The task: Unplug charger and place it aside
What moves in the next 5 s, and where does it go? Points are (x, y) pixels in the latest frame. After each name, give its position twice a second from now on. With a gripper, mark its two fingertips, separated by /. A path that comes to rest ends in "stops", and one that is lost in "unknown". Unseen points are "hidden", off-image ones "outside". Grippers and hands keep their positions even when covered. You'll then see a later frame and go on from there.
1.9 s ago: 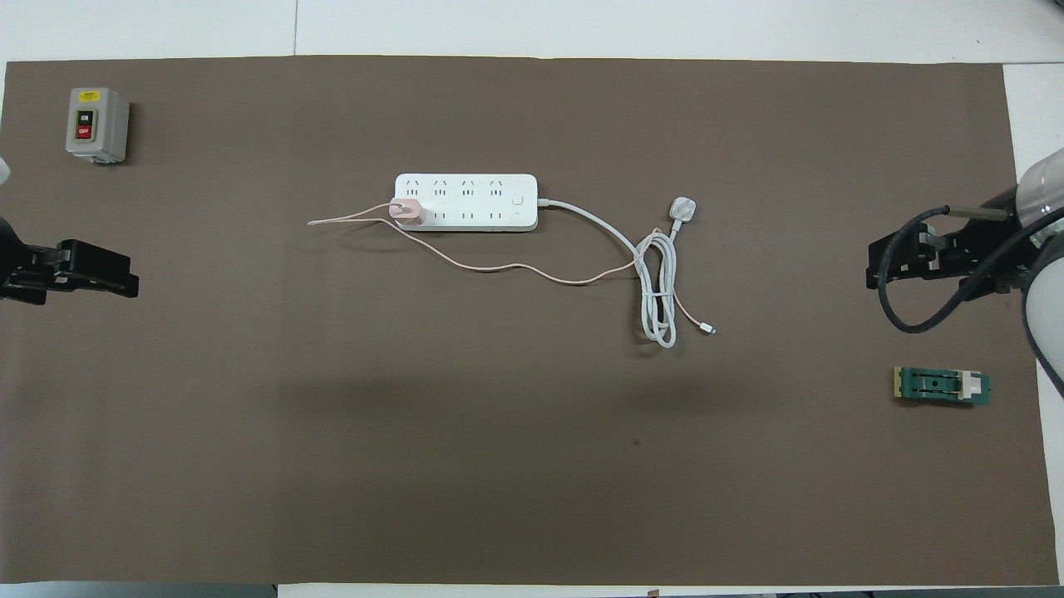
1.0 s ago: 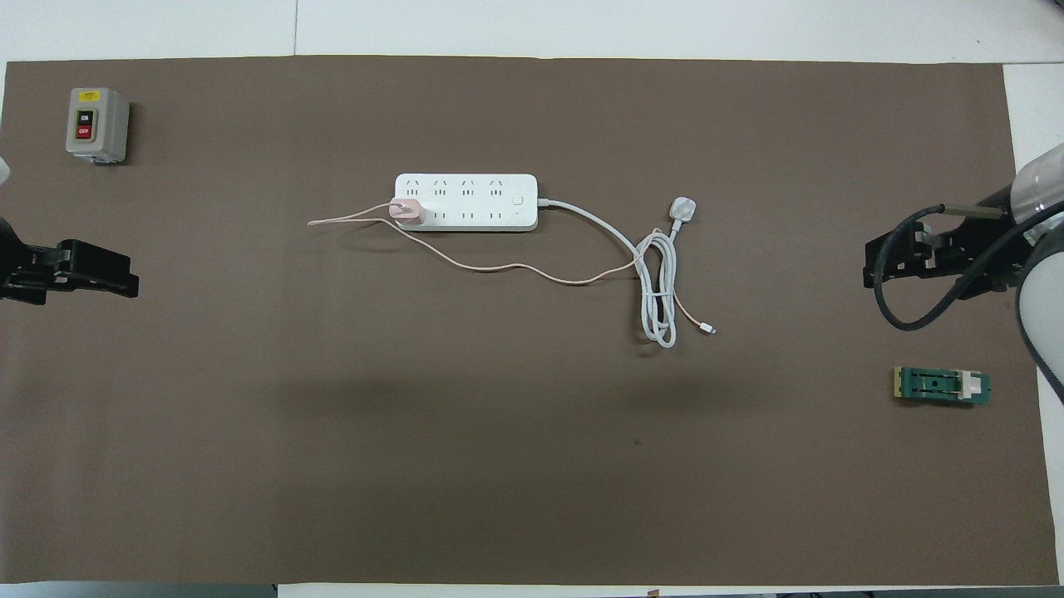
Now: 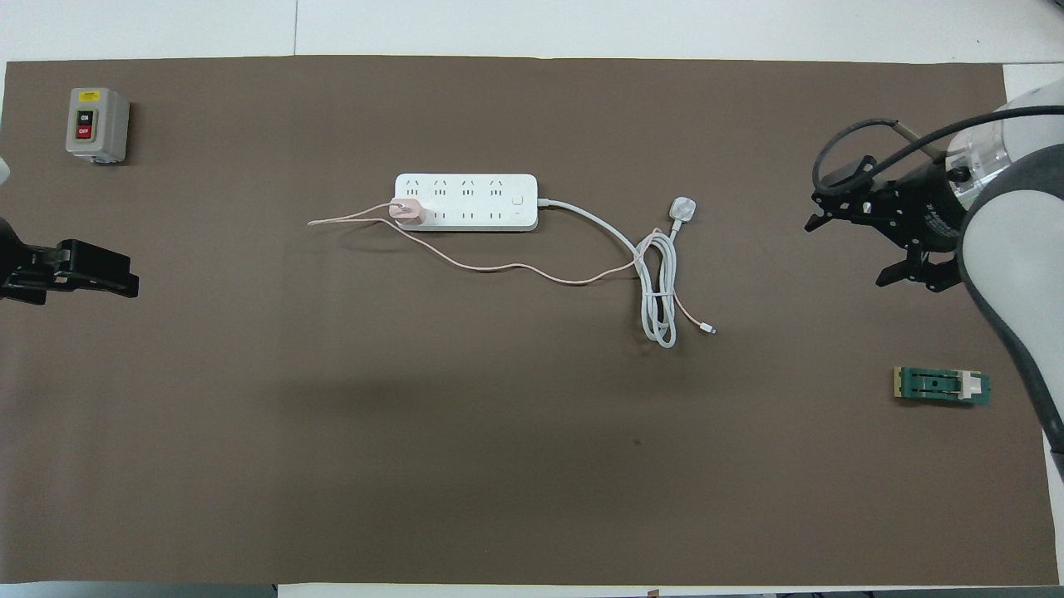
robot's left gripper: (128, 286)/(41, 294) (146, 288)/(59, 293) (173, 262)/(87, 289) (293, 209)/(242, 270) (360, 181)/(345, 246) (362, 171)/(355, 234) (371, 170)/(368, 231) (400, 178)/(401, 237) (412, 191)/(411, 247) stops
robot's right gripper: (845, 276)/(788, 219) (707, 260)/(681, 190) (632, 241)/(624, 175) (576, 244)/(567, 182) (561, 225)/(553, 164) (546, 228)/(538, 170) (541, 218)/(533, 160) (535, 214)/(528, 157) (519, 221)/(513, 164) (510, 234)/(503, 178) (520, 229)/(514, 174)

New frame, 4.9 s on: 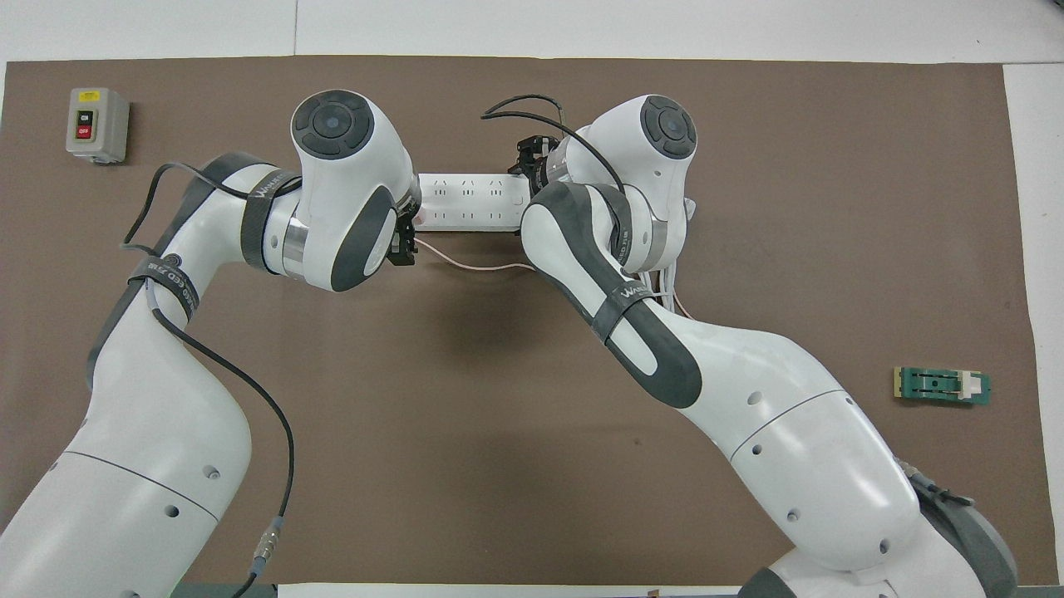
pink charger with cable: (406, 209) (406, 209) (406, 209) (406, 209) (406, 209) (406, 209) (406, 209) (401, 208) (390, 208) (365, 243) (312, 301)
robot's left gripper: (408, 192)/(410, 247) (407, 198)/(408, 223) (407, 201)/(408, 220) (407, 201)/(408, 220) (407, 201)/(408, 220) (407, 201)/(408, 220) (407, 201)/(408, 220) (405, 199)/(406, 219) (381, 197)/(378, 219) (380, 234)/(364, 250) (310, 300)/(288, 308)

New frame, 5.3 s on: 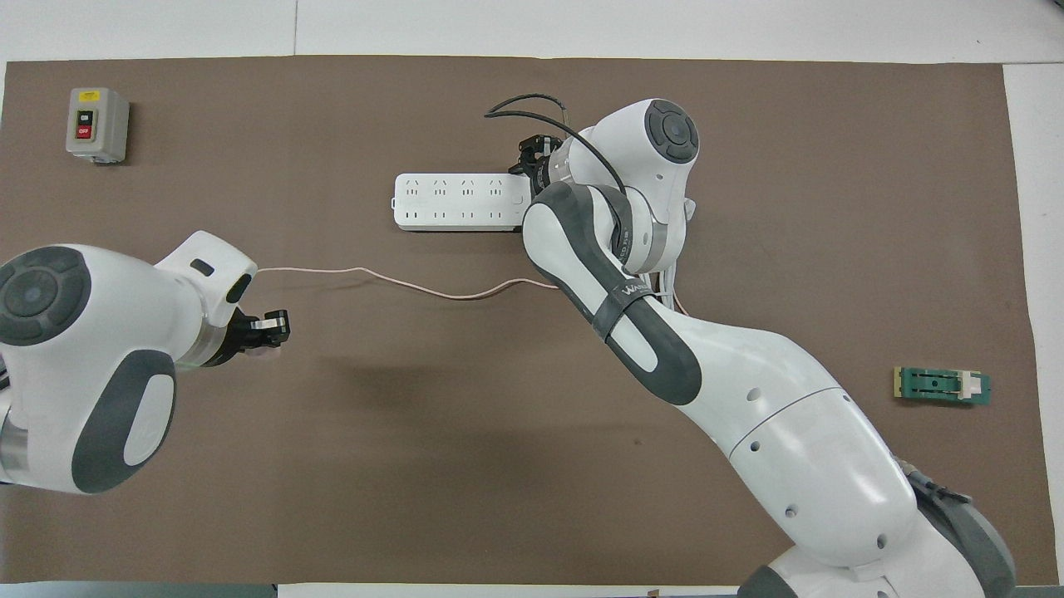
pink charger with cable: (264, 339) (221, 388) (233, 390) stops
robot's left gripper: (248, 357)/(226, 361) (228, 387)/(208, 390) (240, 396)/(191, 403) (192, 392)/(132, 403) (94, 349)/(19, 366) (87, 294)/(4, 314) (66, 285)/outside (80, 251)/outside (123, 273)/(31, 283) (123, 274)/(33, 284) (123, 291)/(34, 290)
robot's right gripper: (518, 226)/(514, 170) (547, 216)/(541, 154) (662, 228)/(633, 166) (763, 250)/(710, 195) (884, 259)/(811, 219) (965, 258)/(880, 251) (1016, 282)/(924, 275) (1003, 291)/(913, 286) stops

